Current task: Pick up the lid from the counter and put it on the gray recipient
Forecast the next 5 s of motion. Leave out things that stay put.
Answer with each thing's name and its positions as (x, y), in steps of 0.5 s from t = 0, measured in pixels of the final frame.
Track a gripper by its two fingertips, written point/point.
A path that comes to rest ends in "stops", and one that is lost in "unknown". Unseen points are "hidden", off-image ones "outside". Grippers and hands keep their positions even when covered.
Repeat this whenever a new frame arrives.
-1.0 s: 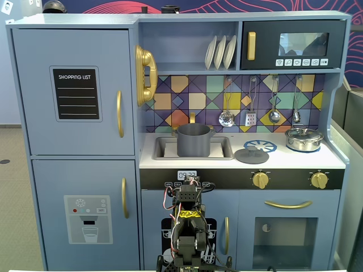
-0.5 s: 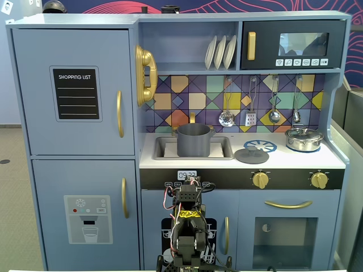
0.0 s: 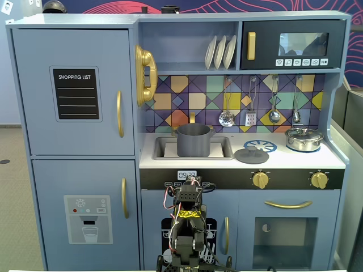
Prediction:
gray pot lid: (251, 155) (251, 155) (251, 155) (251, 155) (251, 155) (251, 155) (239, 141) (224, 124) (211, 118) (199, 121) (193, 125)
black robot gripper: (192, 192)/(195, 192) (208, 176)/(213, 177) (224, 165)/(233, 165) (240, 154)/(253, 153) (247, 151)/(261, 151) (249, 150)/(257, 151) (236, 136)/(242, 137) (220, 119)/(226, 120) (207, 114)/(213, 114) (196, 116)/(202, 116) (190, 119)/(196, 119)

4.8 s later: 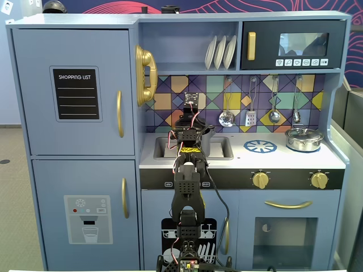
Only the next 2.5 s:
black robot gripper: (189, 117)/(195, 117) (191, 122)/(198, 122) (188, 121)/(200, 121) (192, 154)/(201, 155) (194, 191)/(199, 192) (191, 194)/(195, 194)

